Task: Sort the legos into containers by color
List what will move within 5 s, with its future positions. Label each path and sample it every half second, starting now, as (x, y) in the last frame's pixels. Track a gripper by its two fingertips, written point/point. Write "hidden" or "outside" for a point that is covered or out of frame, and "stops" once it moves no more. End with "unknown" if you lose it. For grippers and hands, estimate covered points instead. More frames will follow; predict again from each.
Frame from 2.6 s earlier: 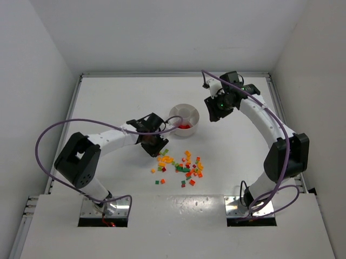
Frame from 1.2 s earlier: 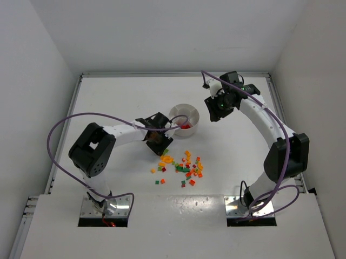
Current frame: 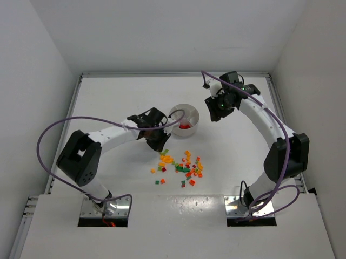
robot's left gripper: (160, 149)/(162, 150) (179, 119)/(181, 121) (181, 127)/(183, 128) (180, 123)/(185, 126) (180, 121)/(184, 125) (163, 110)/(170, 115) (126, 115)/(135, 117) (112, 117)/(122, 118) (108, 118)/(119, 120) stops
robot's right gripper: (212, 120)/(219, 115) (212, 120)/(219, 115) (213, 119)/(219, 115) (213, 119)/(219, 115) (213, 120)/(219, 115) (203, 137)/(205, 132) (174, 157)/(176, 152) (162, 169)/(165, 165) (163, 170)/(168, 165) (161, 171)/(165, 167) (163, 168)/(166, 166)

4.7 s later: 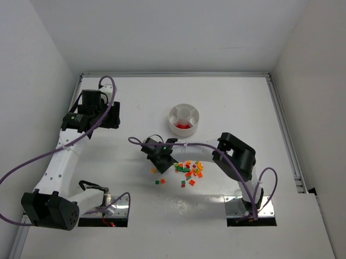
robot's left gripper: (109, 120)/(119, 122) (112, 118)/(122, 120) (114, 110)/(124, 112) (114, 110)/(125, 112) (115, 110)/(125, 111) (118, 109)/(128, 111) (122, 111)/(132, 113) stops
robot's right gripper: (162, 170)/(164, 168) (160, 151)/(163, 148) (176, 129)/(179, 126) (182, 123)/(185, 122) (180, 124)/(187, 121) (187, 138)/(191, 135) (197, 160)/(198, 158) (192, 163)/(194, 161) (190, 164)/(191, 161) (189, 164)/(191, 161) (192, 167)/(195, 164)

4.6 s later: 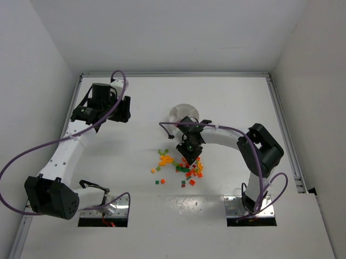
small dark red lego: (194, 166) hidden hidden hidden hidden hidden hidden (187, 127) stops
robot's left gripper: (120, 113)/(130, 115) (120, 113)/(130, 115) (121, 113)/(131, 115) (120, 114)/(131, 117) (120, 113)/(130, 116) (120, 113)/(130, 115) (120, 113)/(130, 115) (136, 123)/(144, 128) (168, 169)/(168, 175) (178, 185)/(179, 190) (188, 183)/(190, 189)
robot's right gripper: (189, 164)/(191, 161) (193, 168)/(196, 164) (194, 167)/(196, 164) (190, 160)/(191, 159) (176, 131)/(177, 130) (181, 126)/(182, 125) (184, 124)/(186, 123) (183, 125)/(190, 120) (213, 118)/(221, 116) (226, 116)/(237, 115) (229, 114)/(240, 114)

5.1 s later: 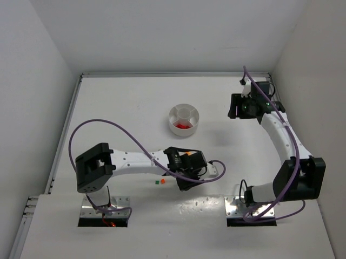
small dark red lego: hidden hidden hidden (183, 187) (183, 188) hidden hidden hidden hidden (183, 125) (183, 127)
robot's left gripper: (186, 184)/(188, 190) (180, 185)/(181, 190) (179, 183)/(181, 190) (186, 185)/(187, 189) (182, 187)/(183, 191) (183, 188)/(183, 189) (190, 132)/(191, 134) (180, 115)/(181, 117) (183, 122)/(185, 123) (183, 123)/(184, 124) (180, 122)/(184, 124)
robot's right gripper: (229, 114)/(240, 114) (228, 116)/(239, 116) (227, 117)/(237, 117) (226, 117)/(237, 117) (226, 117)/(237, 117) (227, 117)/(237, 117) (226, 118)/(236, 118) (224, 117)/(233, 116) (224, 116)/(233, 116) (223, 117)/(232, 116) (214, 120)/(222, 118)

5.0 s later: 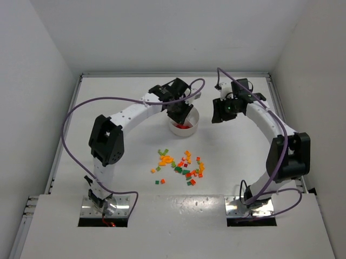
robot's left gripper: (179, 121)/(183, 123) (137, 99)/(141, 101) (127, 110)/(131, 111) (125, 109)/(130, 110) (123, 109)/(128, 110) (123, 110)/(128, 110) stops
robot's right gripper: (212, 122)/(218, 120) (190, 148)/(191, 146) (188, 164)/(188, 164) (189, 165)/(189, 164) (190, 166)/(190, 165) (189, 165)/(191, 161) (186, 169)/(188, 165) (186, 168)/(189, 162) (182, 168)/(185, 163) stops

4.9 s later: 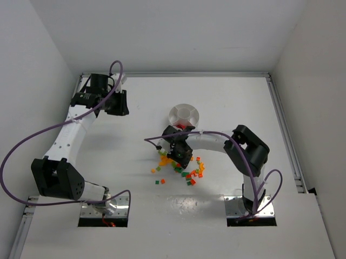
robot's left gripper: (123, 112)/(129, 112) (124, 111)/(130, 113) (121, 109)/(127, 111) (120, 108)/(126, 109) (120, 108)/(126, 109) (120, 109)/(127, 110) (118, 109)/(130, 111) (121, 109)/(132, 111) (127, 115)/(143, 124) (132, 121)/(147, 130) (136, 124)/(147, 133)
robot's right gripper: (184, 166)/(185, 165) (182, 160)/(183, 159) (175, 143)/(176, 142) (179, 129)/(181, 128) (181, 125)/(182, 124) (182, 124)/(183, 123) (181, 125)/(185, 121) (186, 124)/(188, 122) (202, 130)/(212, 121) (206, 122)/(215, 114) (197, 155)/(199, 148)

